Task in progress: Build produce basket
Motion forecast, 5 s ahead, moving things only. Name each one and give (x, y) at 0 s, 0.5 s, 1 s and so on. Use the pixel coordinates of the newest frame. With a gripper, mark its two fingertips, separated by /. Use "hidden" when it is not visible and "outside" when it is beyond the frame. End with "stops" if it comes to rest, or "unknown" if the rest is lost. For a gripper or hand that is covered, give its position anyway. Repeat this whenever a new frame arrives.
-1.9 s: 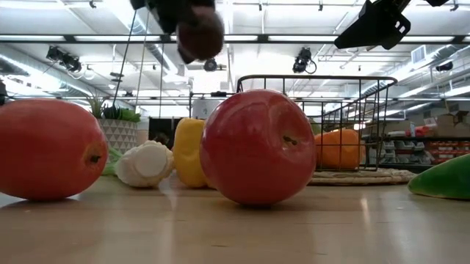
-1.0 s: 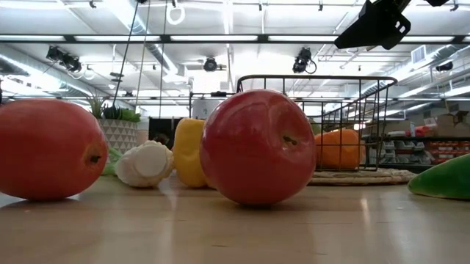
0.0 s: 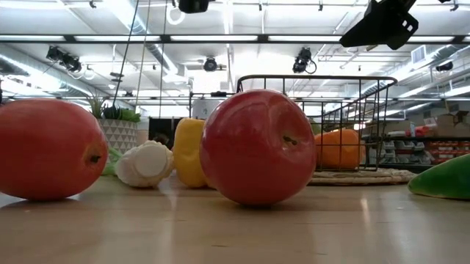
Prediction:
dark red sweet potato: hidden hidden (261, 0) (249, 34) (250, 23) (250, 21) (250, 23) (250, 22) (251, 23) (259, 13) (259, 23)
robot's left gripper: outside outside outside/(264, 14) (251, 54)/(265, 30) (250, 49)/(275, 9) (250, 42)/(276, 7) (252, 35)/(272, 16) (250, 43)/(275, 11) (251, 49)/(274, 9) (263, 37)/(277, 5) (265, 45)/(276, 15)
robot's right gripper: outside/(340, 44) outside/(342, 43) outside/(345, 40) outside/(345, 39) outside/(345, 39) outside/(344, 39) outside/(345, 40) outside/(332, 34) (295, 35)/(304, 50) (304, 23)/(311, 9) (297, 4)/outside

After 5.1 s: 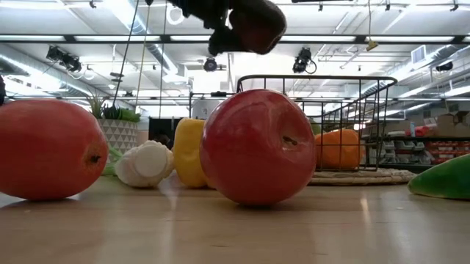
dark red sweet potato: (258, 26) (240, 0) (238, 0) (242, 0) stops
robot's left gripper: (264, 46)/(275, 16) (256, 2)/outside (257, 0)/outside (256, 0)/outside (256, 3)/outside (255, 9)/outside (256, 7)/outside outside stops

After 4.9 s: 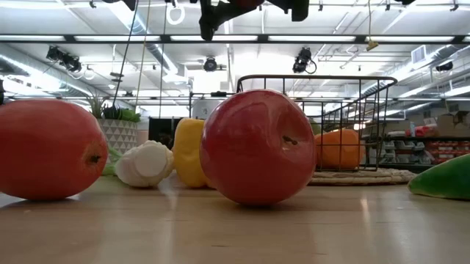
dark red sweet potato: (245, 0) (245, 0) (245, 0) (247, 0) (263, 0) (285, 0) (257, 10) (240, 17) (245, 33) (264, 54) (310, 81)
robot's left gripper: outside (257, 1)/outside (256, 1)/outside (256, 2)/outside (253, 8)/outside (239, 17)/outside (225, 9)/outside (212, 3)/outside (210, 12)/outside stops
robot's right gripper: outside outside outside outside outside outside (256, 2)/outside outside/(246, 9) (242, 3)/(250, 42) (258, 36)/(277, 72) (295, 58)/(311, 90)

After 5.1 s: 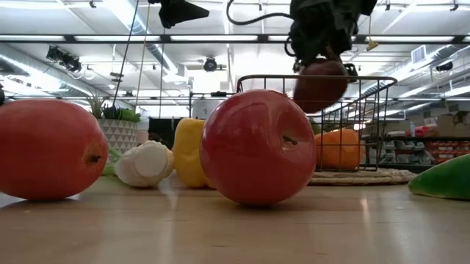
dark red sweet potato: (320, 87) (314, 86) (318, 87) (321, 96) (323, 106) (325, 109) stops
robot's left gripper: (210, 13)/outside (210, 13)/outside (210, 13)/outside (208, 18)/outside (202, 37)/(201, 8) (203, 57)/(201, 34) (198, 60)/(177, 29) (163, 32)/outside outside (46, 86)/outside (102, 29)/outside
robot's right gripper: (304, 65)/(320, 94) (298, 66)/(311, 93) (303, 61)/(316, 93) (305, 31)/(310, 76) outside/(317, 40) outside/(349, 22) (429, 10)/(365, 60) (400, 21)/(356, 65) outside outside outside

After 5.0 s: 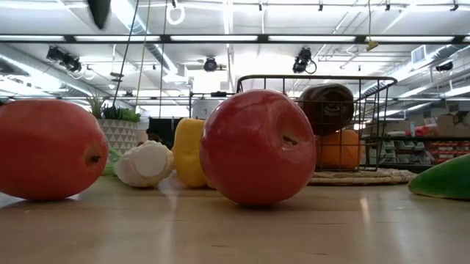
red oval tomato: (43, 150) (43, 150) (43, 150) (43, 150) (66, 135) (89, 121) (104, 112) hidden hidden hidden (261, 0)
robot's left gripper: (102, 29)/outside (117, 67)/outside (106, 123)/outside (109, 157)/(2, 156) (104, 156)/(9, 156) (120, 149)/(33, 158) (177, 66)/(121, 53) outside outside outside outside
robot's right gripper: outside outside outside outside outside outside outside outside outside outside outside/(353, 1)

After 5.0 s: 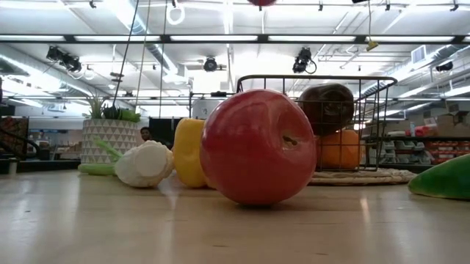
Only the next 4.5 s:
red oval tomato: (261, 0) (272, 0) hidden hidden (286, 1) hidden hidden hidden hidden hidden
robot's left gripper: outside outside outside outside outside outside/(281, 7) outside outside outside outside
robot's right gripper: outside/(353, 1) outside/(357, 5) outside/(351, 26) outside/(352, 24) (352, 6)/(350, 28) stops

